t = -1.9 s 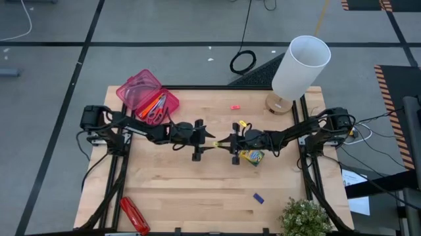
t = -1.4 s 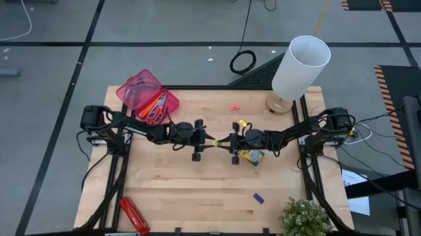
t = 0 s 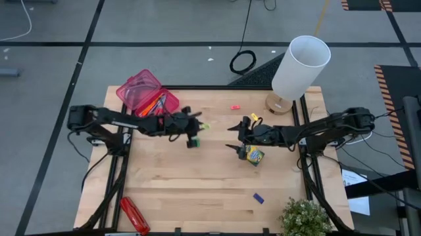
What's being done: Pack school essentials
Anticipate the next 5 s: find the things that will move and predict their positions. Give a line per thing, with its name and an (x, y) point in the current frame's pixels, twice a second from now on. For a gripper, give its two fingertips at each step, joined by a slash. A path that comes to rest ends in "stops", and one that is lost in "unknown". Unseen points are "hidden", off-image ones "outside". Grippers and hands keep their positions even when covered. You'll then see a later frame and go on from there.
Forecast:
pale yellow eraser: (205, 127) (180, 102) hidden hidden hidden (168, 105) stops
robot's left gripper: (205, 125)/(205, 129) (179, 100)/(181, 104) (169, 98)/(171, 101) (167, 100)/(170, 102) (166, 97)/(173, 102) (179, 112)/(184, 120) (186, 119)/(190, 128) (189, 119)/(193, 127) stops
robot's right gripper: (225, 144)/(227, 130) (228, 147)/(230, 134) (229, 154)/(230, 141) (229, 155)/(230, 141) (229, 153)/(230, 140) (229, 139)/(233, 126) (230, 121)/(233, 109) (229, 111)/(230, 102) (232, 109)/(233, 100) (234, 111)/(235, 103) (235, 112)/(236, 108)

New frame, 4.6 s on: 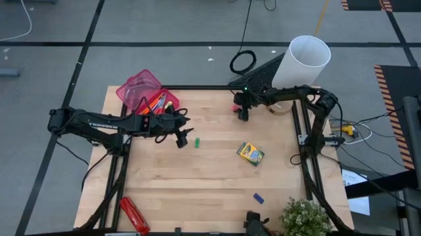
pink eraser: (235, 107) (235, 108) (235, 109) (229, 121) (220, 136) (216, 145) (211, 146) (211, 147) (210, 147) (190, 129) hidden
robot's left gripper: (191, 120)/(194, 129) (191, 120)/(195, 129) (191, 120)/(195, 129) (191, 120)/(194, 129) (204, 132)/(203, 142) (212, 144)/(209, 153) (211, 144)/(209, 152) (211, 147)/(211, 149) (209, 147)/(209, 148) (191, 129)/(191, 129) (174, 103)/(174, 104)
robot's right gripper: (234, 111)/(235, 103) (235, 112)/(236, 109) (235, 113)/(236, 110) (231, 116)/(231, 114) (221, 137)/(221, 134) (217, 145)/(217, 142) (212, 147)/(212, 145) (212, 148)/(212, 145) (213, 148)/(213, 138) (225, 142)/(225, 129) (232, 145)/(231, 132)

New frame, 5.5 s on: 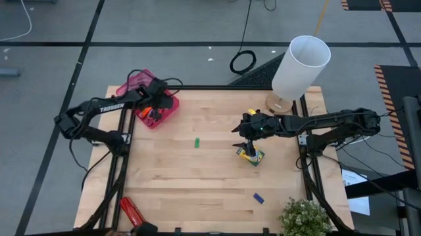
robot's left gripper: (168, 100)/(167, 101) (171, 98)/(169, 102) (169, 98)/(168, 103) (171, 102)/(171, 103) (172, 103)/(172, 104) (172, 100)/(172, 100) (174, 105)/(174, 105) (172, 98)/(172, 98) (175, 104)/(175, 104) (176, 105)/(176, 105) (172, 104)/(172, 104)

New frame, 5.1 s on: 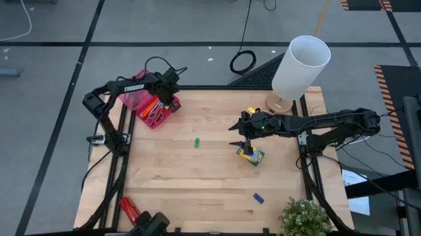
robot's left gripper: (171, 103)/(171, 103) (179, 108)/(179, 108) (194, 128)/(196, 131) (195, 138)/(201, 142) (196, 141)/(202, 146) (193, 142)/(199, 146) (193, 141)/(199, 145) (195, 142)/(197, 144) (196, 140)/(198, 142) (194, 135)/(196, 137) (192, 140)/(200, 146)
robot's right gripper: (229, 143)/(229, 130) (220, 138)/(222, 126) stops

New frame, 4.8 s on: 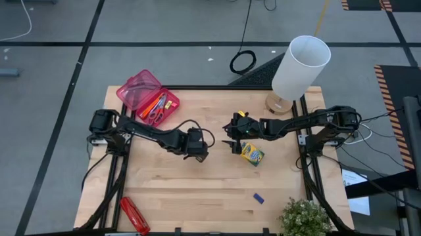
robot's left gripper: (193, 141)/(199, 146) (191, 138)/(199, 144) (192, 138)/(199, 144) (191, 139)/(198, 145) (192, 140)/(198, 144) (194, 141)/(197, 144) (194, 138)/(197, 141) (185, 121)/(188, 124) (169, 104)/(172, 107) stops

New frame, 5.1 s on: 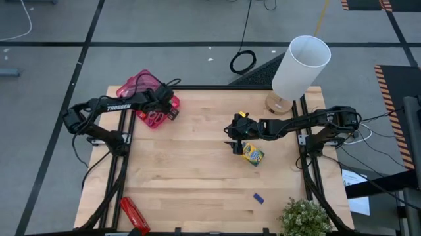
robot's left gripper: (168, 105)/(170, 107) (166, 103)/(172, 108) (173, 101)/(178, 107) (179, 115)/(183, 121) (183, 125)/(186, 131) stops
robot's right gripper: (223, 141)/(224, 129) (223, 141)/(225, 130) (225, 146)/(227, 134) (238, 172)/(240, 159) (258, 185)/(261, 173) (258, 189)/(264, 179) (260, 193)/(265, 182) (258, 203)/(261, 190) (258, 205)/(262, 192) (259, 203)/(261, 193) (259, 198)/(259, 194)

